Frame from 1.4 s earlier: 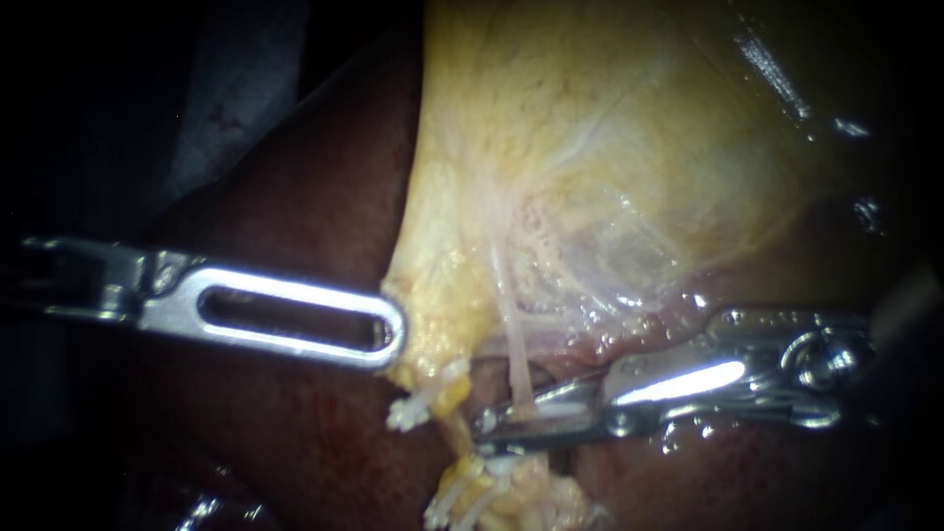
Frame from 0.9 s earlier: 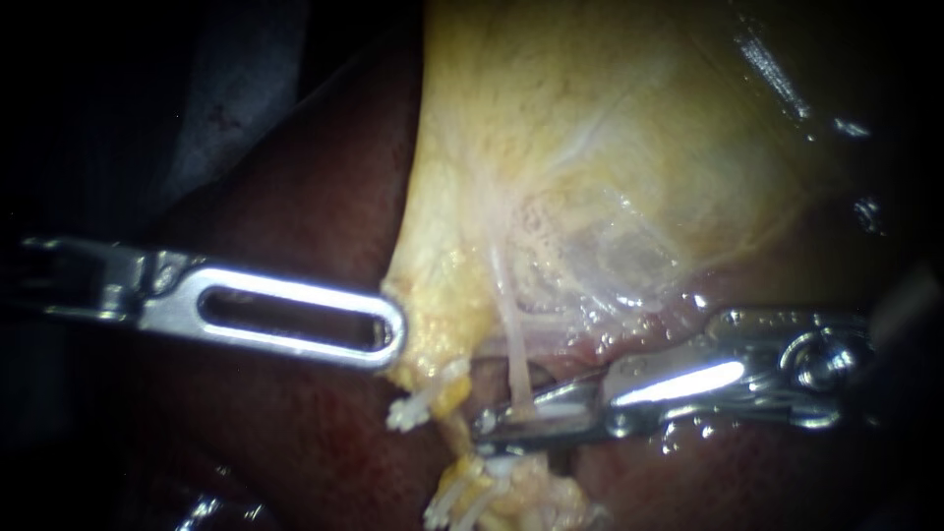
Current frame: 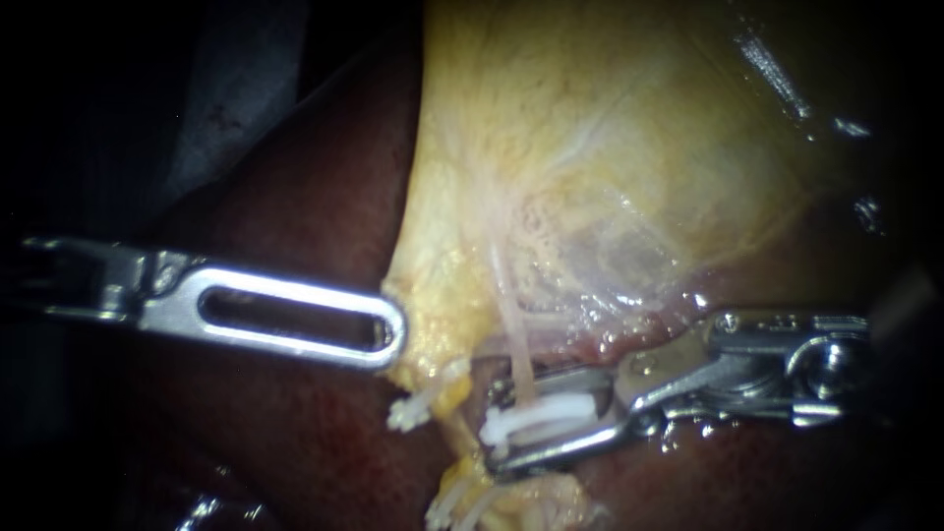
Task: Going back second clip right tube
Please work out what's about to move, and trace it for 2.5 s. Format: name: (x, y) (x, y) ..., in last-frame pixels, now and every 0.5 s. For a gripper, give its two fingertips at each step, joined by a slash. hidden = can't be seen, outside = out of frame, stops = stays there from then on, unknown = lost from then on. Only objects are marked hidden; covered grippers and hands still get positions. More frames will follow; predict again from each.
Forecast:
yellow gallbladder with tubes: (605, 180) (605, 180) (605, 180) (611, 178) (625, 179) (632, 182)
white surgical clip: (537, 416) (537, 416) (537, 416) (540, 413) (551, 413) (556, 416)
left gripper: (406, 330)/(400, 336) (405, 330)/(399, 336) (402, 329)/(397, 335) (412, 326)/(405, 332) (464, 339)/(455, 343) (492, 350)/(483, 354)
right gripper: (490, 397)/(490, 469) (566, 331)/(565, 418) (621, 263)/(627, 363) (653, 223)/(665, 330) (649, 227)/(660, 335) (645, 231)/(657, 339)

